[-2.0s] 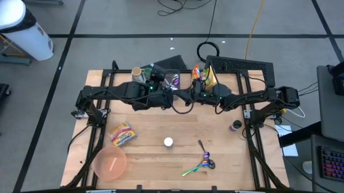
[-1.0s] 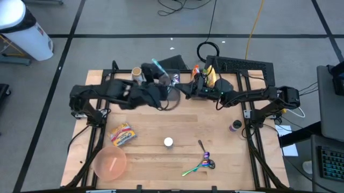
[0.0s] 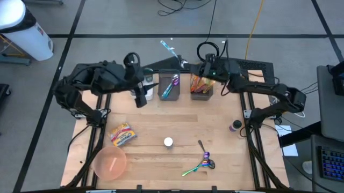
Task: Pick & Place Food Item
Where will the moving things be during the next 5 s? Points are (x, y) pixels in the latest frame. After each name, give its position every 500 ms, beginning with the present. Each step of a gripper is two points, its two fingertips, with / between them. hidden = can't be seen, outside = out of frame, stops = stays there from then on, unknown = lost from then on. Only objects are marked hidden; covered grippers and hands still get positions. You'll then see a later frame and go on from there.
blue-handled spoon: (174, 54) (174, 68) (174, 79) (173, 80) (172, 80) (171, 80) (171, 80) (170, 79) (169, 72) (171, 70) (173, 74)
robot's left gripper: (156, 72)/(159, 83) (154, 68)/(157, 78) (161, 80)/(162, 89) (161, 80)/(161, 89) (160, 73)/(161, 82) (160, 76)/(161, 81) (161, 79)/(161, 80) (160, 80)/(160, 81) (160, 81)/(160, 82) (167, 74)/(167, 75) (170, 81)/(170, 82)
robot's right gripper: (184, 64)/(184, 64) (189, 61)/(189, 61) (187, 79)/(187, 79) (181, 79)/(181, 79) (181, 81)/(181, 81) (180, 81)/(180, 81) (180, 81)/(180, 81) (179, 79)/(179, 78) (179, 70)/(181, 68) (192, 57)/(193, 55) (204, 72)/(204, 69)

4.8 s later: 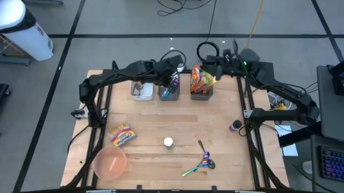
blue-handled spoon: (174, 72) (171, 77) (171, 80) (170, 83) stops
robot's left gripper: (169, 79)/(170, 80) (166, 80)/(167, 81) (168, 86)/(169, 86) (167, 88)/(168, 88) (167, 90)/(168, 90) (167, 90)/(169, 90) (169, 90)/(171, 91) (172, 86)/(173, 87) (157, 102)/(157, 104) (162, 122)/(162, 124) (164, 132)/(164, 134)
robot's right gripper: (200, 66)/(202, 64) (204, 80)/(204, 78) (205, 78)/(205, 76) (201, 79)/(202, 78) (201, 78)/(201, 77) (202, 77)/(202, 76) (201, 79)/(201, 77) (200, 81)/(200, 80) (198, 91)/(197, 89) (192, 105)/(192, 103) (188, 116)/(187, 114)

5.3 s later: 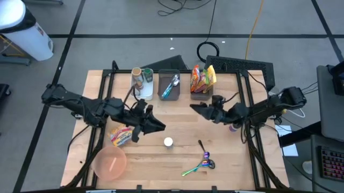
robot's left gripper: (166, 127)/(165, 129) (160, 139)/(158, 141) (156, 146)/(153, 148) (163, 135)/(158, 139) (174, 139)/(167, 146) (176, 146)/(170, 153) stops
robot's right gripper: (193, 108)/(190, 106) (178, 127)/(177, 118) (186, 155)/(186, 146) (200, 165)/(198, 156) (209, 171)/(204, 163) (201, 169)/(199, 160) (199, 168)/(197, 159) (199, 170)/(197, 162) (201, 165)/(200, 161) stops

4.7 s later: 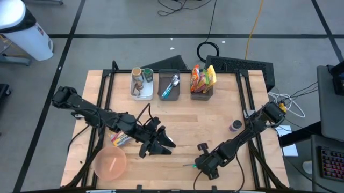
robot's right gripper: (201, 165)/(201, 164) (201, 161)/(201, 161) (200, 160)/(200, 160) (200, 160)/(200, 160) (199, 161)/(199, 160) (199, 161)/(199, 160) (199, 161)/(199, 160) stops

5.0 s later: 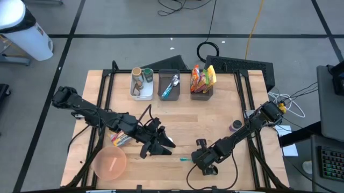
large iridescent spoon: (195, 160) (195, 159) (194, 159) (192, 153) (190, 147) (188, 141) (190, 143) (189, 143) (190, 143) (190, 144) (188, 147)
robot's left gripper: (176, 148)/(172, 154) (176, 148)/(172, 154) (177, 144)/(174, 150) (178, 142)/(174, 149) (177, 142)/(175, 149) (174, 128)/(174, 138) (182, 135)/(181, 144) (178, 135)/(178, 144) (178, 137)/(178, 144) (179, 141)/(179, 142) (178, 143)/(178, 143)
robot's right gripper: (197, 160)/(197, 158) (197, 159)/(197, 159) (197, 160)/(197, 160) (198, 157)/(198, 157) (194, 150)/(194, 150) (191, 143)/(191, 143) (189, 143)/(189, 143) stops

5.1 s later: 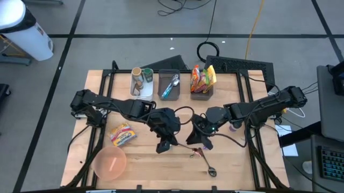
large iridescent spoon: (188, 147) (181, 140) (181, 118) (193, 114) (196, 108) (196, 105) (196, 105) (196, 103) (195, 100) (188, 92) (176, 85)
robot's left gripper: (177, 144)/(177, 144) (170, 137)/(170, 138) (167, 115)/(167, 115) (178, 118)/(178, 118) (183, 112)/(183, 112) (184, 111)/(184, 111) (184, 111)/(184, 111) (184, 110)/(184, 111) (185, 101)/(184, 107) (177, 84)/(178, 94) (168, 76)/(172, 88)
robot's right gripper: (187, 144)/(187, 142) (190, 141)/(187, 134) (196, 121)/(196, 112) (200, 128)/(200, 117) (213, 115)/(212, 107) (208, 104)/(209, 98) (206, 102)/(206, 99) (206, 99)/(206, 99) (206, 96)/(206, 96) (202, 86)/(202, 86) (186, 74)/(186, 74)

